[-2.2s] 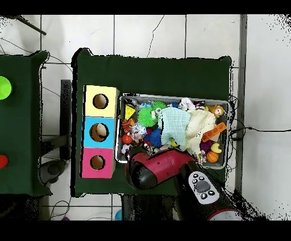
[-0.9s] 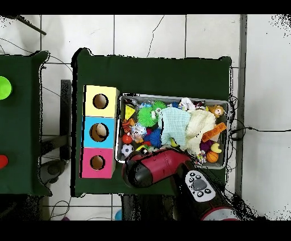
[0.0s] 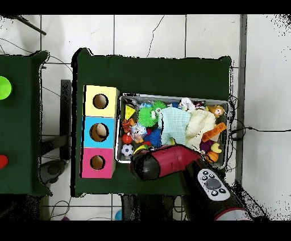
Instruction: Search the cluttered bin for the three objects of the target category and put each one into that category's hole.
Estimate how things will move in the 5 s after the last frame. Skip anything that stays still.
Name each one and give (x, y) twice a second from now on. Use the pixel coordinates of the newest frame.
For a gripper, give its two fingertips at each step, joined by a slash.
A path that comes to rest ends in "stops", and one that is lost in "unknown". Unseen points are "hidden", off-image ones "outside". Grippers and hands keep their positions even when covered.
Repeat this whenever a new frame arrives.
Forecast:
gripper: (140, 156)/(148, 151) (143, 151)/(151, 147) (143, 145)/(151, 141) (139, 143)/(147, 139) (132, 148)/(139, 143) (130, 150)/(137, 146) (131, 148)/(139, 144) (134, 147)/(142, 143) stops

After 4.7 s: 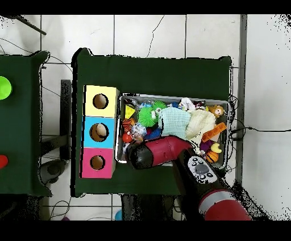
gripper: (135, 147)/(143, 143) (136, 146)/(143, 142) (137, 140)/(145, 136) (138, 139)/(145, 135) (138, 141)/(145, 137) (137, 142)/(144, 138) (137, 142)/(144, 138) (137, 142)/(144, 138) (137, 142)/(144, 139) (137, 141)/(145, 137) (138, 139)/(146, 135)

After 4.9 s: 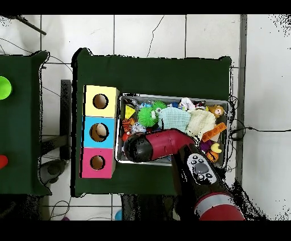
gripper: (138, 139)/(146, 135) (135, 137)/(142, 133) (129, 136)/(136, 131) (133, 136)/(141, 132) (138, 135)/(145, 131) (137, 136)/(144, 131) (136, 135)/(143, 131) (135, 134)/(142, 129) stops

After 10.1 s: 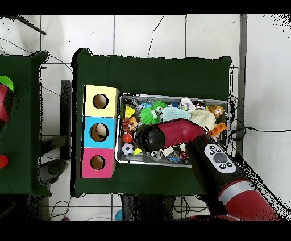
gripper: (139, 133)/(146, 129) (138, 133)/(146, 129) (137, 132)/(145, 128) (135, 127)/(143, 123) (135, 126)/(142, 122) (135, 125)/(142, 121) (135, 123)/(142, 119) (135, 122)/(142, 118) (134, 122)/(141, 117) stops

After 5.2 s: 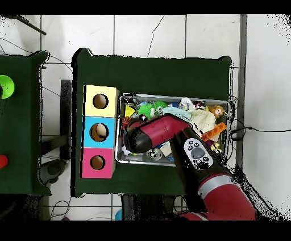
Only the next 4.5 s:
green plastic bowl: (4, 87) (4, 87) (4, 87) (4, 87) (4, 88) (3, 92) (0, 96) stops
gripper: (133, 121)/(140, 116) (134, 121)/(140, 116) (134, 121)/(140, 116) (136, 118)/(138, 116) (136, 117)/(138, 116) (140, 118)/(142, 117) (145, 128)/(145, 127) (143, 139)/(144, 139) (143, 146)/(143, 146) (146, 154)/(146, 154)

